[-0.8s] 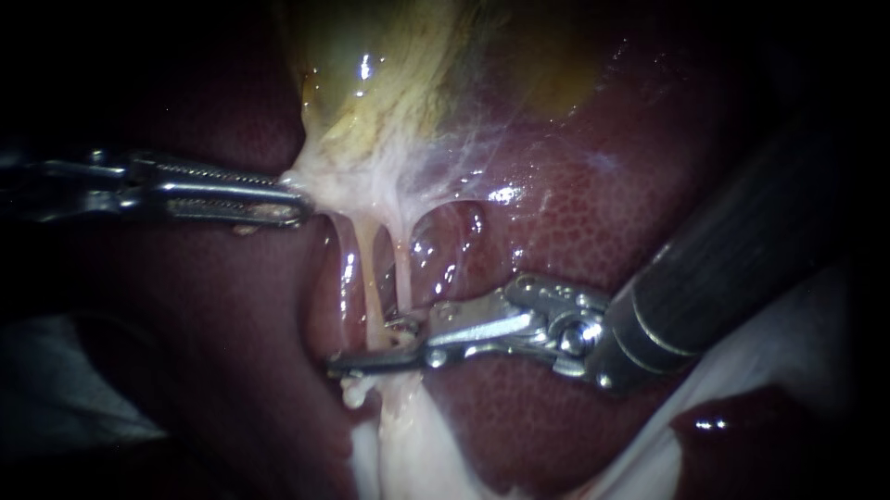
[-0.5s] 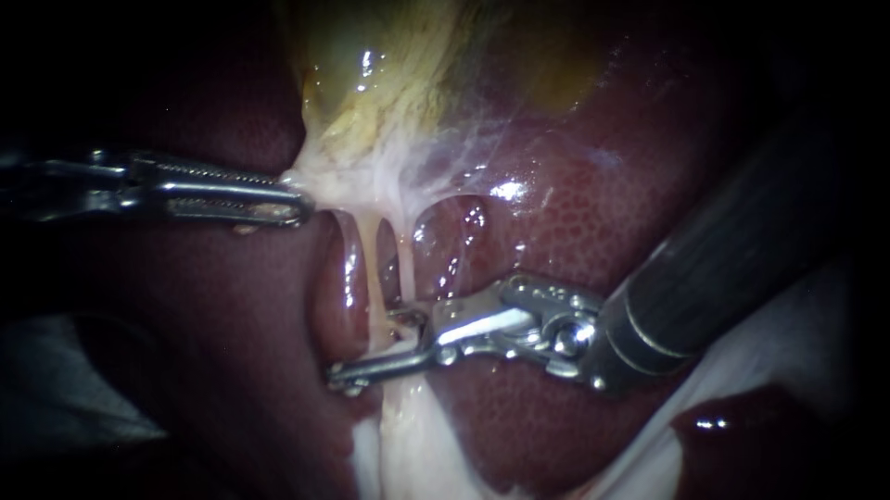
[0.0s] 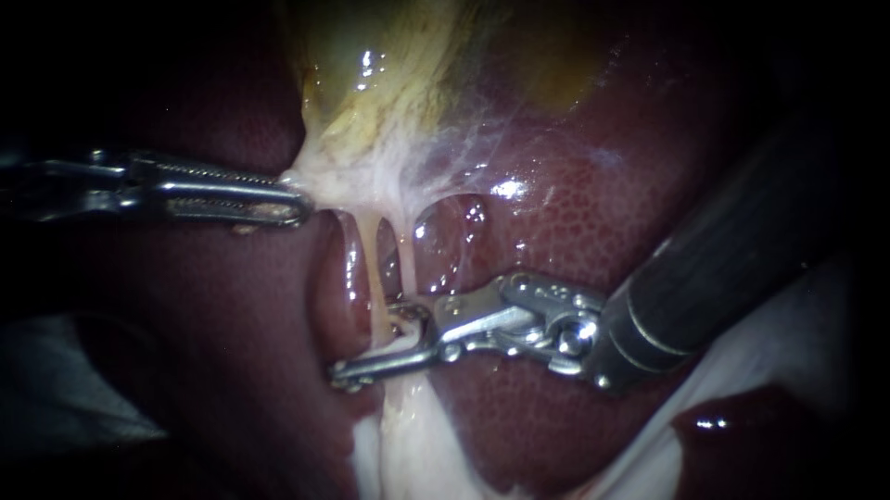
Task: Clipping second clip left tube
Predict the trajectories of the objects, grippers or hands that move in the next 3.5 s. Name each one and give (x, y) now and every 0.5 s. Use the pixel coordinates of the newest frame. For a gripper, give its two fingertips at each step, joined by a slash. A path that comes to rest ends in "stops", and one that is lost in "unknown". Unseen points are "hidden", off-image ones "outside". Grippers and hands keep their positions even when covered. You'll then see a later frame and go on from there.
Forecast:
white surgical clip: (381, 351) (397, 345) (405, 347) (404, 360) (402, 370) (400, 379) (398, 388) (377, 390)
right gripper: (334, 381)/(334, 367) (353, 375)/(350, 362) (370, 382)/(364, 353) (380, 401)/(370, 345) (380, 415)/(366, 352) (379, 428)/(358, 361) (377, 440)/(349, 370) (348, 443)/(322, 371)

